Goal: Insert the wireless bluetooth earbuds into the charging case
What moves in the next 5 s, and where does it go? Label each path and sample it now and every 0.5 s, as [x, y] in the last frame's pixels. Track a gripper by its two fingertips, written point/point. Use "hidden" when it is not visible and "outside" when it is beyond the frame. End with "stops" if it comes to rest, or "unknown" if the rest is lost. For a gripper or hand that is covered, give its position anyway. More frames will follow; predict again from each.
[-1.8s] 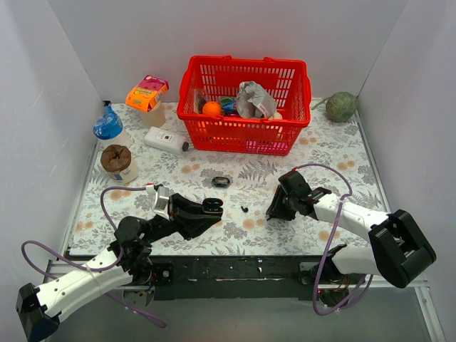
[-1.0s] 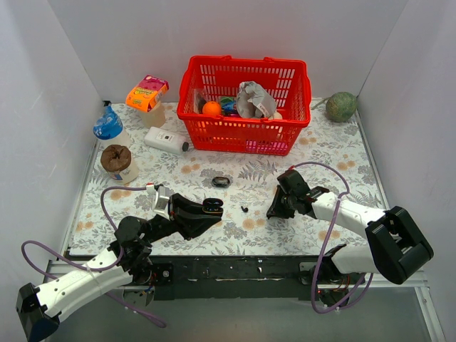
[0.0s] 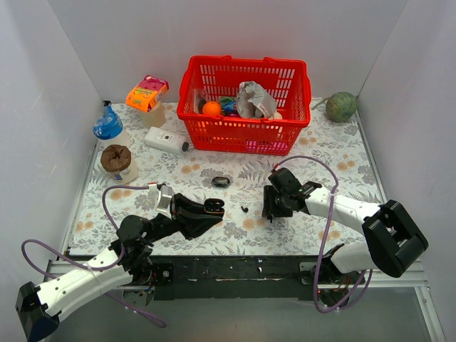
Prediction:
black earbud charging case with gold rim: [214, 206] [216, 205] [216, 205] [216, 205] [216, 205] [221, 186] [234, 172] [242, 162] [244, 159] stops
robot's left gripper: [220, 210]/[222, 216] [222, 210]/[224, 216] [222, 210]/[223, 216] [222, 210]/[223, 216] [222, 210]/[223, 216] [225, 188]/[228, 195] [238, 174]/[242, 181] [252, 158]/[255, 167] [255, 155]/[258, 163] stops
robot's right gripper: [263, 214]/[276, 215] [266, 218]/[276, 216] [266, 218]/[275, 216] [266, 218]/[271, 217] [268, 216]/[272, 215] [255, 173]/[258, 171] [249, 165]/[251, 161] [241, 154]/[244, 150] [239, 152]/[242, 147] stops

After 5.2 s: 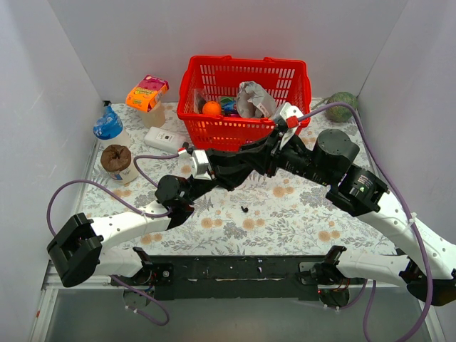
robot's right gripper: [237, 152]/[240, 148] [237, 152]/[240, 148] [238, 153]/[241, 149] [236, 158]/[243, 150] [241, 155]/[258, 139] [241, 143]/[265, 129] [237, 142]/[262, 129] [234, 143]/[260, 131] [239, 145]/[265, 133] [241, 146]/[266, 133] [248, 148]/[274, 134]

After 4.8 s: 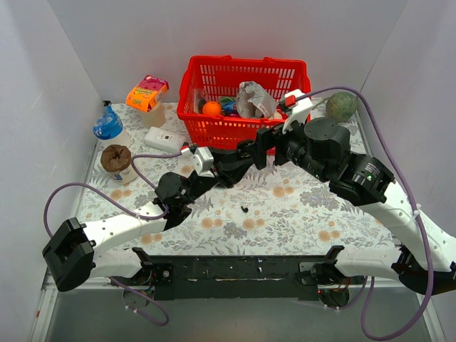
black earbud charging case with gold rim: [245, 149] [244, 148] [244, 148] [244, 147] [245, 146] [244, 146] [244, 146] [245, 146] [246, 145] [244, 143] [236, 145]
robot's right gripper: [247, 146]/[273, 134] [241, 148]/[265, 134] [232, 149]/[256, 135] [239, 148]/[264, 134] [244, 149]/[269, 135] [232, 144]/[256, 129] [233, 147]/[258, 133] [239, 149]/[263, 135] [242, 150]/[266, 136] [247, 149]/[272, 135] [260, 151]/[285, 137]

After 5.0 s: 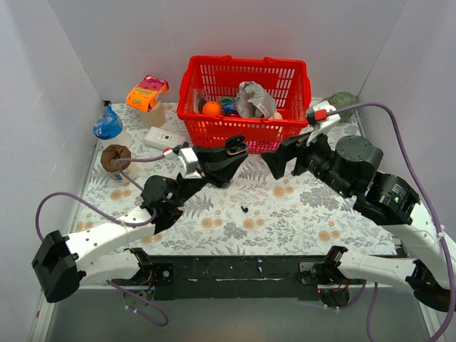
black earbud charging case with gold rim: [236, 145] [186, 166] [188, 169] [192, 173] [194, 176] [194, 177] [193, 176] [192, 176] [191, 175] [188, 176] [185, 178]
black wireless earbud: [234, 149] [184, 170] [186, 173] [189, 177] [192, 179] [192, 180] [191, 180] [190, 179] [189, 179] [185, 180] [183, 181]
robot's left gripper: [242, 145]/[247, 152] [195, 164]/[200, 172] [199, 173]/[204, 180] [202, 175]/[206, 182] [201, 176]/[206, 183] [201, 177]/[206, 183] [199, 176]/[204, 182] [199, 176]/[204, 182] [199, 176]/[203, 182] [195, 177]/[200, 182] [192, 178]/[197, 184]
robot's right gripper: [262, 152]/[288, 138] [249, 204]/[262, 195] [246, 211]/[253, 206] [248, 213]/[248, 213] [248, 209]/[248, 209] [243, 203]/[244, 202] [239, 197]/[252, 191] [235, 204]/[247, 199] [234, 204]/[246, 199] [234, 204]/[245, 201] [234, 206]/[242, 203]

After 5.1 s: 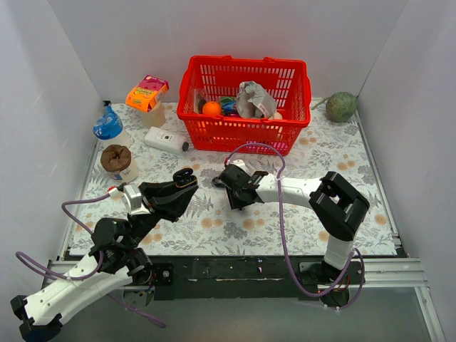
black earbud charging case with gold rim: [185, 178] [186, 178] [191, 174] [207, 158] [233, 145] [241, 136] [246, 131] stops
black wireless earbud: [182, 182] [183, 182] [189, 177] [205, 163] [231, 149] [238, 140] [243, 135] stops
black wireless earbud: [241, 207] [241, 209] hidden hidden hidden hidden hidden hidden hidden hidden [252, 133]
robot's left gripper: [192, 178]/[197, 184] [193, 178]/[197, 184] [197, 175]/[202, 181] [213, 158]/[219, 165] [241, 142]/[246, 149] [252, 131]/[257, 138] [253, 131]/[258, 139] stops
robot's right gripper: [234, 206]/[242, 203] [237, 206]/[241, 205] [240, 189]/[244, 188] [249, 141]/[254, 139] [262, 128]/[267, 124] [256, 116]/[260, 112] [250, 123]/[254, 119] [251, 124]/[256, 120] [251, 125]/[256, 121] [253, 127]/[258, 123] [251, 130]/[258, 123]

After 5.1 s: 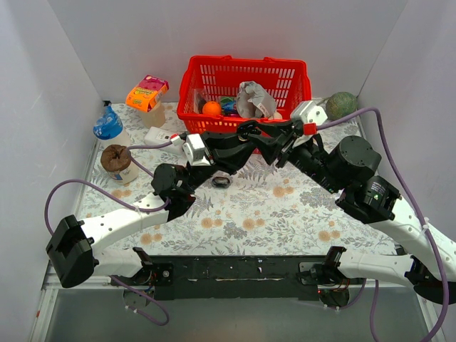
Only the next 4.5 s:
black earbud charging case with gold rim: [247, 130] [247, 133] [245, 148] [245, 163] [244, 160] [244, 159] [244, 154] [250, 165] [250, 174] [249, 184]
black wireless earbud: [244, 135] [245, 137] [242, 152] [241, 166] [241, 165] hidden hidden hidden hidden hidden
black wireless earbud: [252, 133] [252, 135] [250, 150] [251, 165] [250, 163] hidden hidden hidden hidden hidden
robot's left gripper: [255, 132]/[260, 139] [255, 131]/[259, 138] [252, 153]/[255, 162] [251, 162]/[254, 171] [250, 157]/[254, 166] [250, 155]/[254, 163] [247, 150]/[252, 158] [251, 177]/[255, 178] [250, 189]/[255, 188] [243, 188]/[255, 187]
robot's right gripper: [249, 133]/[257, 124] [258, 130]/[281, 111] [263, 107]/[271, 103] [239, 134]/[242, 132] [235, 143]/[237, 140] [238, 145]/[238, 145] [251, 150]/[258, 145] [271, 177]/[279, 173] [270, 182]/[280, 178] [270, 184]/[281, 180]

